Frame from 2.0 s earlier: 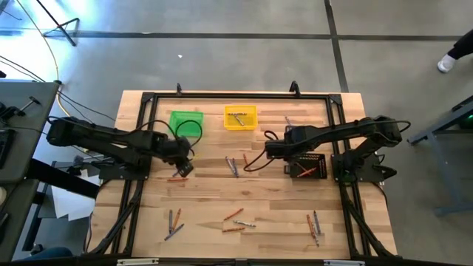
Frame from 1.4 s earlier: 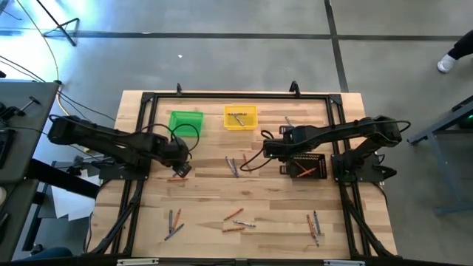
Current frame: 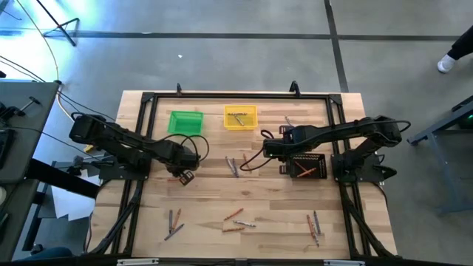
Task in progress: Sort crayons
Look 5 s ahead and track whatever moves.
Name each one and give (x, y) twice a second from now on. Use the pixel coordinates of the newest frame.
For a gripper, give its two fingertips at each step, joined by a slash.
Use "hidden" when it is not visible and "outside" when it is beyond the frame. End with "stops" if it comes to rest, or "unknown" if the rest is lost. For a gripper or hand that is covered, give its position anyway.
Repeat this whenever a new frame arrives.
robot's left gripper: (178, 172)/(178, 172) (190, 161)/(190, 161) (187, 125)/(187, 125) (182, 119)/(182, 119) (183, 119)/(183, 119) (182, 118)/(185, 120) (205, 126)/(207, 129) (219, 142)/(218, 145) (226, 152)/(226, 156) (228, 161)/(226, 165) (228, 163)/(226, 167)
robot's right gripper: (281, 154)/(281, 151) (282, 154)/(282, 151) (281, 154)/(281, 151) (282, 153)/(282, 150) (283, 150)/(283, 147) (283, 149)/(283, 146) (283, 149)/(283, 146) (284, 149)/(284, 146) (297, 155)/(298, 152) (299, 159)/(299, 156) (298, 159)/(298, 156)

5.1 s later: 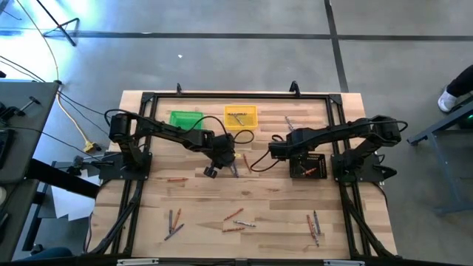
silver crayon: (231, 166) (229, 166) (227, 160) (230, 137) (237, 114) (239, 111) (240, 110) (241, 114) stops
blue-gray crayon: (235, 168) (240, 163) (243, 159) (246, 156) (248, 153) (250, 151) (251, 149) stops
orange crayon: (247, 163) (248, 163) (252, 161) (256, 159) (259, 158) (263, 156) (265, 154) (267, 153) (269, 152) (269, 151) hidden
robot's left gripper: (228, 164)/(226, 167) (225, 165)/(224, 168) (220, 164)/(220, 164) (235, 133)/(235, 133) (235, 113)/(235, 113) (236, 112)/(236, 112) (239, 107)/(240, 110) (239, 112)/(240, 115) (226, 135)/(226, 138) (213, 137)/(215, 141) (213, 137)/(215, 141)
robot's right gripper: (298, 159)/(298, 156) (298, 159)/(298, 156) (298, 159)/(298, 156) (297, 159)/(297, 156) (296, 159)/(296, 156) (290, 159)/(290, 156) (290, 159)/(290, 156) (289, 158)/(289, 156) (278, 147)/(278, 144) (273, 140)/(275, 138) (271, 149)/(272, 147)

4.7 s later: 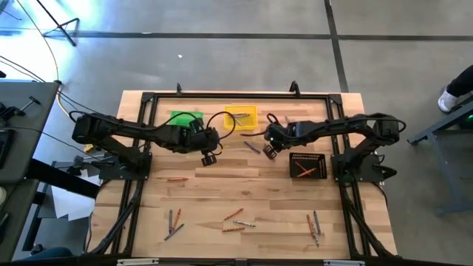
robot's left gripper: (213, 138)/(214, 141) (213, 137)/(215, 141) (213, 137)/(215, 141) (213, 137)/(215, 141) (214, 137)/(216, 141) (216, 136)/(218, 140) (218, 136)/(220, 140) (220, 136)/(222, 139) (220, 136)/(222, 139) (215, 146)/(216, 150) (183, 167)/(184, 171)
robot's right gripper: (273, 144)/(275, 143) (270, 152)/(271, 151) (270, 152)/(271, 151) (269, 147)/(270, 147) (288, 148)/(288, 148) (306, 156)/(306, 156) (312, 163)/(312, 163) (313, 167)/(314, 166) (310, 167)/(312, 166) (306, 170)/(309, 167) (292, 171)/(295, 168)

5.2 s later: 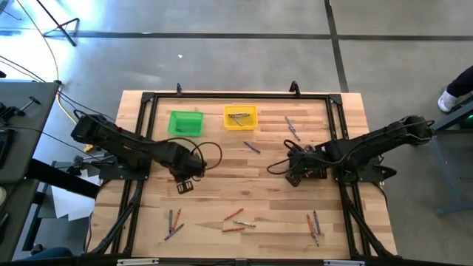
orange crayon: (177, 180) hidden hidden hidden hidden hidden hidden hidden hidden (248, 146) (251, 148)
robot's left gripper: (183, 173)/(184, 177) (173, 180)/(174, 184) (174, 177)/(175, 180) (180, 178)/(180, 182) (178, 179)/(178, 182) (179, 179)/(179, 179) (195, 174)/(195, 174) (233, 145)/(233, 145) (242, 141)/(242, 141) (250, 148)/(250, 148) (253, 151)/(253, 151)
robot's right gripper: (287, 170)/(289, 167) (285, 167)/(287, 164) (284, 167)/(287, 164) (284, 167)/(286, 164) (284, 167)/(286, 164) (284, 168)/(286, 164) (284, 167)/(286, 163) (267, 146)/(270, 142) (253, 153)/(255, 148) (249, 156)/(250, 151) (248, 155)/(249, 150)

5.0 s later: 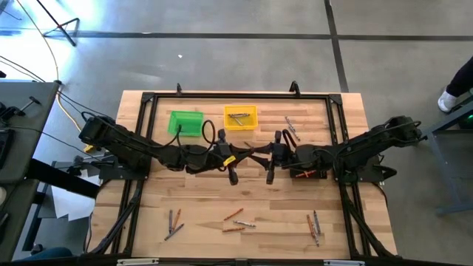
orange crayon: (251, 148) (264, 145) (277, 143) (285, 141) hidden hidden hidden hidden hidden hidden hidden
robot's left gripper: (253, 151)/(253, 151) (253, 151)/(253, 151) (250, 145)/(251, 149) (247, 151)/(249, 155) (247, 151)/(248, 155) (247, 151)/(248, 155) (216, 175)/(217, 178) (183, 199)/(186, 202) (176, 211)/(179, 214) (170, 217)/(173, 219) (169, 217)/(172, 219)
robot's right gripper: (248, 155)/(249, 150) (249, 152)/(249, 152) (260, 138)/(260, 137) (303, 155)/(303, 155) (307, 167)/(307, 167) (307, 170)/(309, 167) (295, 171)/(298, 169) (270, 178)/(271, 174) (267, 173)/(268, 170) stops

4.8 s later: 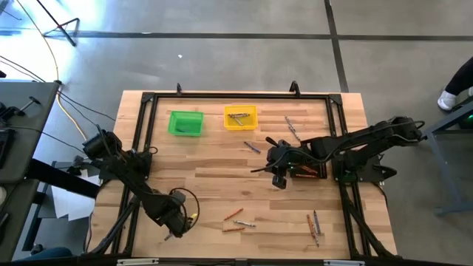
gray crayon: hidden (169, 222) hidden hidden hidden (201, 133) (196, 116) (191, 108) (187, 102) hidden hidden
robot's left gripper: (170, 216)/(173, 219) (168, 217)/(171, 219) (168, 216)/(168, 216) (165, 195)/(165, 195) (191, 155)/(191, 155) (201, 134)/(201, 134) (195, 117)/(195, 117) (191, 107)/(191, 107) (188, 98)/(188, 98) (182, 102)/(182, 102) (182, 109)/(182, 109)
robot's right gripper: (266, 170)/(266, 167) (265, 170)/(266, 166) (265, 170)/(266, 166) (265, 170)/(265, 166) (266, 168)/(267, 164) (265, 132)/(267, 129) (274, 82)/(277, 79) (287, 70)/(290, 67) (282, 73)/(285, 70) (266, 100)/(268, 97) (258, 122)/(258, 119)

